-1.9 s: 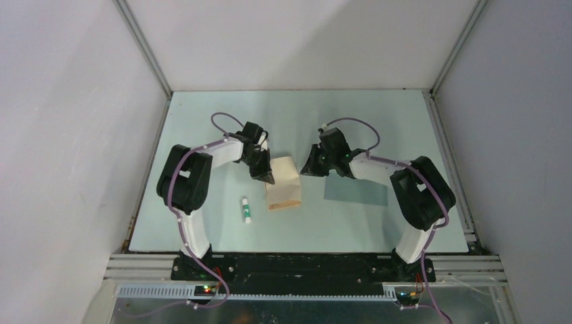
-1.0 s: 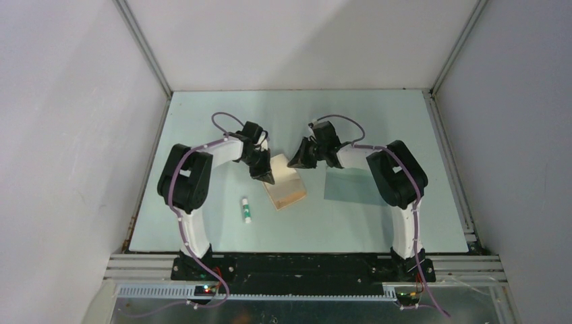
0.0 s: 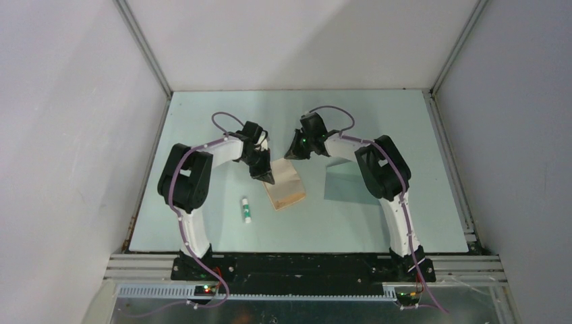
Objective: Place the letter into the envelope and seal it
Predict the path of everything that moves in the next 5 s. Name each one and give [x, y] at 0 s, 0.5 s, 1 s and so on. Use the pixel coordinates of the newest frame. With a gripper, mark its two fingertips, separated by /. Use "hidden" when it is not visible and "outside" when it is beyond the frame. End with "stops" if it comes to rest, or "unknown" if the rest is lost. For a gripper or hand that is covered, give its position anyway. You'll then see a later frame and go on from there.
robot's left gripper: [274, 183]/[274, 183] [274, 183]/[274, 183] [273, 183]/[273, 183] [273, 183]/[273, 183] [273, 183]/[273, 183] [272, 178]/[272, 178] [271, 183]/[271, 183] [271, 183]/[271, 183] [279, 177]/[279, 177] [294, 171]/[294, 171] [292, 168]/[292, 168]
robot's right gripper: [286, 157]/[286, 157] [287, 174]/[287, 174] [296, 191]/[296, 191] [302, 195]/[302, 195] [304, 190]/[304, 190] [302, 195]/[302, 195] [293, 177]/[293, 177] [293, 189]/[293, 189] stops

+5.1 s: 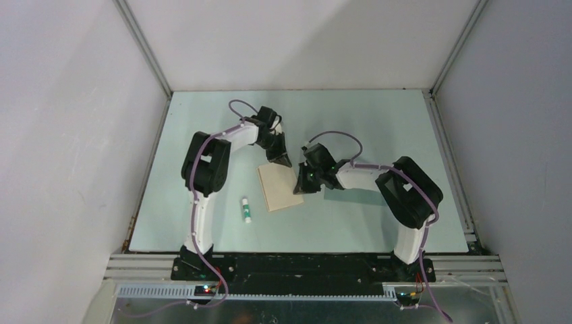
cream folded letter: [281, 185] [281, 185] [280, 185] [279, 185] [277, 184] [280, 183] [288, 173] [294, 161] [295, 153] stops
robot's left gripper: [290, 166]/[290, 166] [290, 164]/[290, 164] [289, 166]/[289, 166] [288, 166]/[288, 166] [287, 168]/[287, 168] [281, 149]/[281, 149] [267, 172]/[285, 166] [280, 163]/[290, 160] [281, 159]/[288, 157] [275, 159]/[282, 155] [280, 153]/[280, 153]
robot's right gripper: [295, 193]/[295, 193] [303, 206]/[303, 206] [300, 178]/[313, 181] [288, 182]/[296, 185] [291, 183]/[291, 183] [292, 179]/[292, 179] [307, 175]/[307, 175] [309, 161]/[309, 161] [312, 156]/[312, 156] stops

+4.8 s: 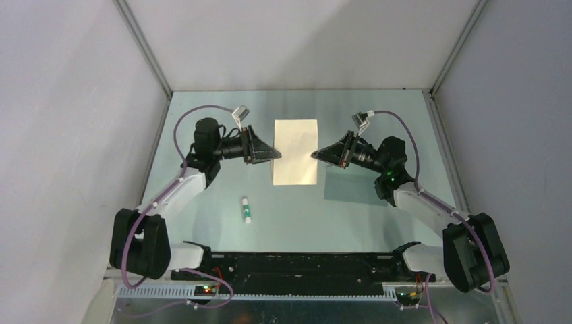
cream folded letter: [296, 152] [292, 152] [290, 157] [290, 159] [292, 158] [290, 160] [287, 173] [294, 178] stops
robot's left gripper: [279, 156]/[281, 155] [280, 151]/[280, 151] [279, 158]/[279, 158] [278, 159]/[278, 159] [278, 158]/[279, 156] [255, 149]/[263, 143] [267, 174]/[270, 172] [284, 186]/[286, 184] [283, 192]/[285, 190] [287, 183]/[290, 181] [288, 186]/[291, 185]
robot's right gripper: [312, 154]/[312, 154] [312, 155]/[313, 155] [315, 150]/[320, 151] [303, 148]/[305, 148] [299, 144]/[299, 144] [294, 143]/[294, 143] [299, 162]/[299, 162] [307, 171]/[307, 171] [309, 177]/[309, 178] [305, 172]/[313, 179] [310, 169]/[317, 175]

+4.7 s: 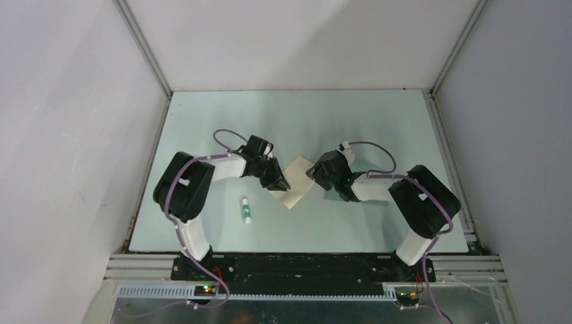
cream folded letter: [294, 183] [291, 182] [288, 181] [286, 181] [285, 183] [284, 184] [282, 185] [281, 186] stops
robot's left gripper: [287, 189]/[289, 188] [289, 187]/[291, 185] [288, 187]/[290, 186] [287, 187]/[290, 186] [287, 187]/[289, 186] [283, 184]/[285, 183] [275, 180]/[277, 179] [267, 183]/[268, 182] [268, 185]/[269, 184] [267, 183]/[269, 183] [261, 173]/[263, 171]
robot's right gripper: [308, 172]/[315, 178] [311, 165]/[317, 171] [308, 167]/[308, 167] [296, 174]/[296, 174] [293, 182]/[293, 182] [288, 192]/[288, 192] [286, 193]/[286, 193] [285, 193]/[285, 193] [283, 195]/[283, 195] [278, 198]/[278, 198] [276, 196]/[276, 196]

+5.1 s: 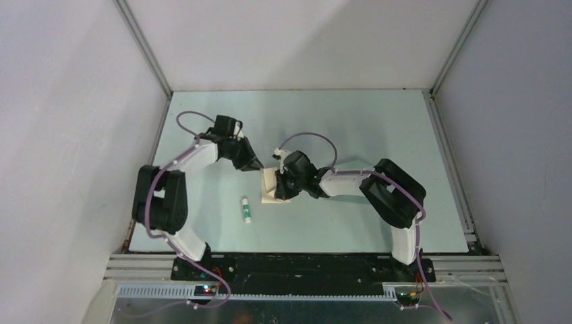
robot's left gripper: [260, 169]/[262, 167] [269, 171]/[270, 170] [265, 176]/[266, 175] [264, 176]/[265, 176] [265, 176]/[266, 176] [260, 168]/[264, 166] [275, 196]/[275, 196] stops
robot's right gripper: [276, 196]/[276, 196] [276, 196]/[276, 196] [271, 196]/[281, 191] [283, 182]/[283, 182] [277, 200]/[277, 200] [274, 197]/[274, 197] [275, 197]/[275, 197] [280, 195]/[280, 195] [286, 182]/[286, 182] [284, 170]/[284, 170] [291, 191]/[291, 191]

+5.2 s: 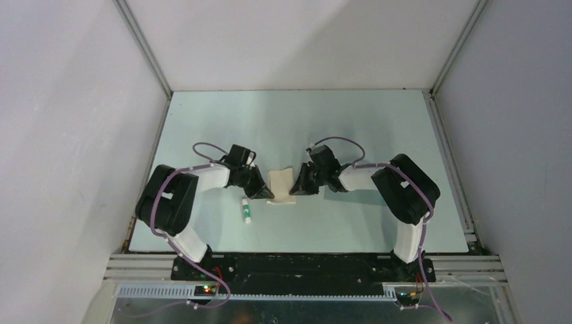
cream folded letter: [282, 186] [282, 187] [284, 191] [285, 196] [285, 197] [284, 195] [285, 195] [286, 192] [289, 174] [290, 176] [286, 180]
robot's left gripper: [273, 197]/[273, 197] [273, 197]/[273, 197] [272, 197]/[272, 197] [272, 197]/[272, 197] [271, 198]/[271, 198] [271, 198]/[271, 198] [271, 198]/[271, 198] [271, 198]/[271, 198] [260, 179]/[277, 172] [273, 169]/[282, 169] [285, 169]/[285, 169]
robot's right gripper: [291, 192]/[291, 192] [291, 174]/[291, 174] [296, 187]/[296, 187] [292, 201]/[292, 201] [292, 205]/[292, 205] [293, 193]/[306, 197] [289, 196]/[294, 201] [292, 194]/[292, 194] [297, 174]/[297, 174] [301, 175]/[301, 175] [296, 178]/[296, 178]

